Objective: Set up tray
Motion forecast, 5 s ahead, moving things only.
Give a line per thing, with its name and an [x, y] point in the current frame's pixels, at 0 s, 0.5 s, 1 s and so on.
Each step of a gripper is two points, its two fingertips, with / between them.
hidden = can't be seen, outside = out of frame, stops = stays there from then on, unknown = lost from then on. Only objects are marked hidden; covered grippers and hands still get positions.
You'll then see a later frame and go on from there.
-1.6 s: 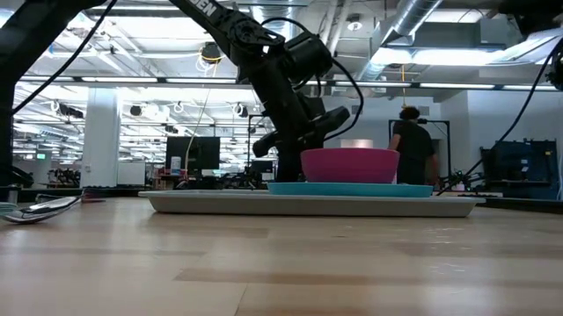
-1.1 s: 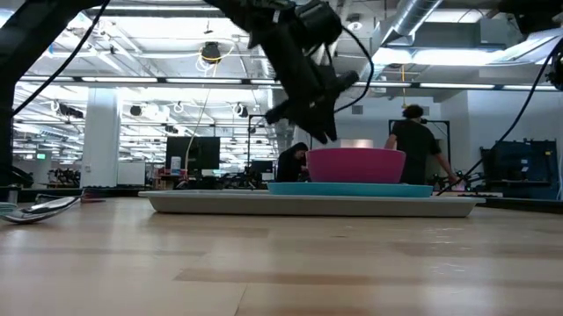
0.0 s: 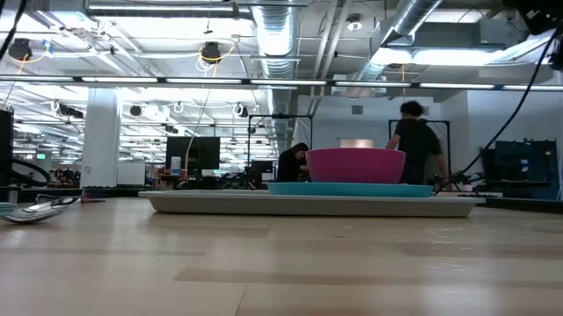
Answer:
light teal cloth napkin: [5, 209] [5, 209] [5, 209] [5, 209] [5, 209] [5, 209] [5, 209] hidden hidden hidden [39, 165]
robot's left gripper: outside [89, 70]/[95, 69] outside [7, 162]/[1, 164] outside outside outside outside outside outside [62, 122]/[62, 122]
robot's right gripper: outside/[507, 2] outside/[521, 8] outside/[524, 13] stops

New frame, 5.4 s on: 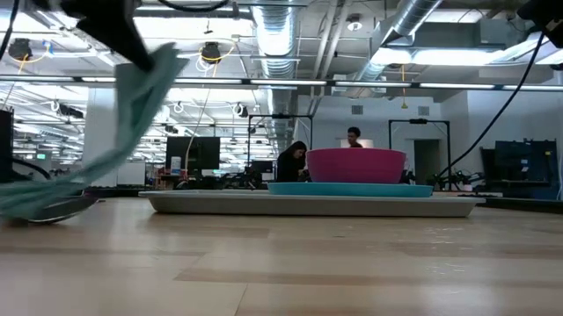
light teal cloth napkin: [99, 151] [172, 167] [204, 176] [224, 181] [220, 192] stops
robot's left gripper: [157, 68]/[157, 68] [224, 111]/[224, 111] [229, 158]/[229, 158] [228, 158]/[230, 160] [234, 169]/[239, 171] [224, 170]/[224, 170] [153, 174]/[153, 176] [72, 177]/[78, 176] [5, 191]/[12, 191] outside [13, 220]/[15, 220]
robot's right gripper: outside/[525, 13] outside/[525, 12] outside/[525, 10] outside/[525, 10] outside/[525, 10] outside/[526, 10] outside/[529, 10] outside/[529, 10] [502, 4]/[493, 15] [467, 29]/[462, 37] [468, 33]/[463, 41]

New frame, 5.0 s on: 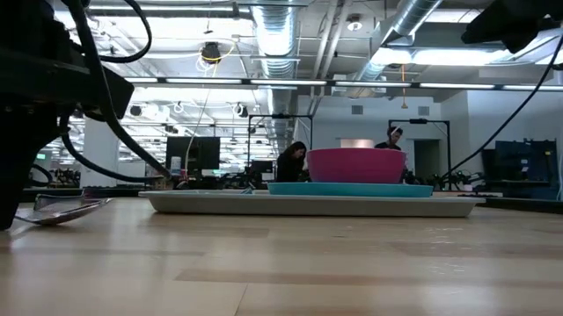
spoon with green handle: [37, 213] [132, 171] [204, 150] [210, 166] [203, 179] [205, 184] [206, 189] stops
robot's left gripper: [13, 220]/[15, 220] [157, 123]/[158, 123] [226, 149]/[228, 149] [211, 170]/[213, 170] [214, 175]/[216, 175] [221, 175]/[223, 175] [214, 174]/[220, 175] [213, 168]/[223, 169] [177, 103]/[184, 106] [81, 132]/[90, 140] [75, 184]/[86, 191]

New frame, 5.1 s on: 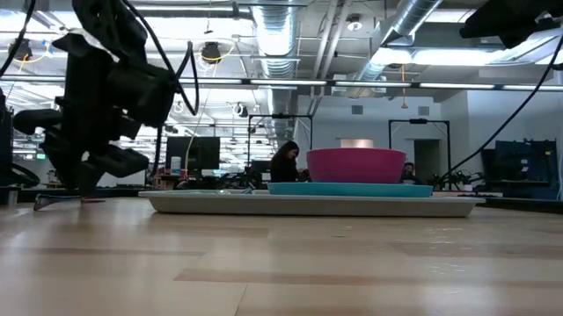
fork with blue handle: [69, 200] [71, 201] [128, 165] [196, 156] [225, 158] [220, 169] [236, 184] [239, 185] [239, 187] stops
robot's left gripper: [72, 185]/[83, 192] [77, 197]/[82, 200] [147, 166]/[147, 166] [243, 130]/[243, 130] [239, 167]/[239, 167] [229, 173]/[229, 173] [245, 185]/[245, 185] [246, 186]/[246, 186] [243, 187]/[243, 187] [234, 188]/[242, 185] [273, 160]/[280, 155]

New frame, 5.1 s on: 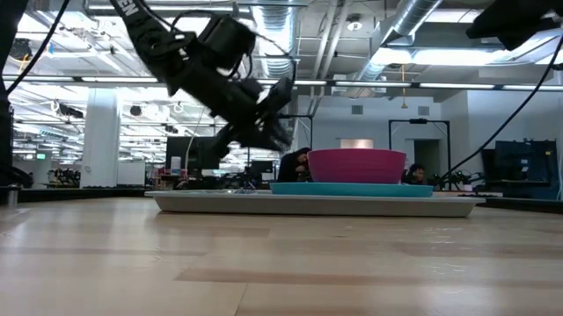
robot's left gripper: [286, 147]/[292, 142] [319, 104]/[325, 100] [330, 88]/[336, 83] [324, 78]/[330, 74] [318, 66]/[324, 63] stops
robot's right gripper: [476, 26]/[469, 35] [476, 27]/[470, 38] [446, 64]/[446, 72] [418, 81]/[419, 86] [553, 146]/[555, 154] outside outside outside outside outside outside

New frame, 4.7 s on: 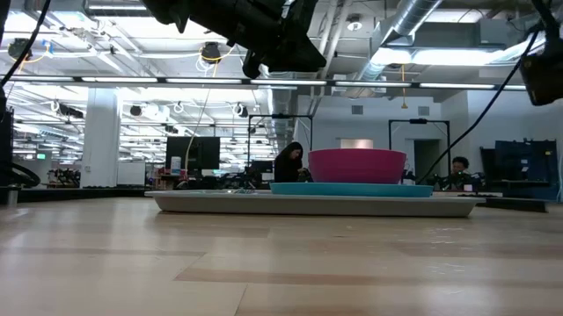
knife with green and white handle: hidden hidden hidden hidden hidden hidden hidden [538, 226] [488, 150] [292, 114] [264, 137]
robot's left gripper: [320, 65]/[326, 61] [320, 65]/[326, 61] [320, 66]/[326, 62] [321, 65]/[327, 62] [321, 66]/[327, 62] [321, 66]/[327, 63] [321, 66]/[327, 63] [322, 62]/[328, 58] [286, 13]/[292, 9] outside outside
robot's right gripper: outside outside outside outside outside outside outside outside [509, 159]/[509, 159] [280, 102]/[280, 102] [275, 122]/[275, 122]

